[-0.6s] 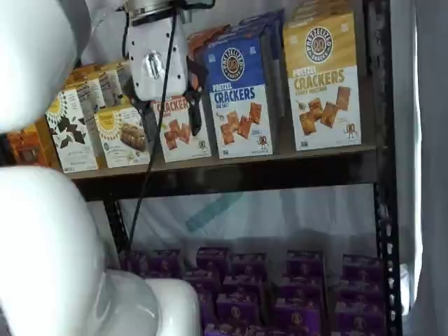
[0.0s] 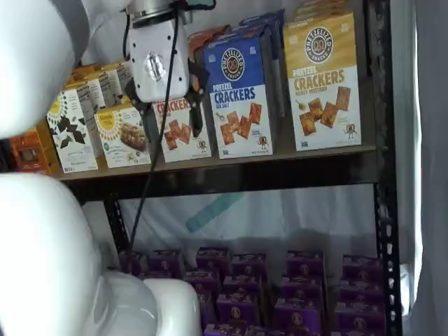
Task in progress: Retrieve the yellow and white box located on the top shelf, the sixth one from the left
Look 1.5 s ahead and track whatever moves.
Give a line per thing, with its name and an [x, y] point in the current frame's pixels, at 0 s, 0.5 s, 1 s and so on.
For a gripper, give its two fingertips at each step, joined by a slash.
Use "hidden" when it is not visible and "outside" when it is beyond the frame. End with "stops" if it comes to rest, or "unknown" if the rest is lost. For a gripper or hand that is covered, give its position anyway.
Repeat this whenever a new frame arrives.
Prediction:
robot gripper: [150, 142]/[196, 136] [172, 139]/[217, 127] [204, 119]/[250, 107] [236, 99]/[283, 87]

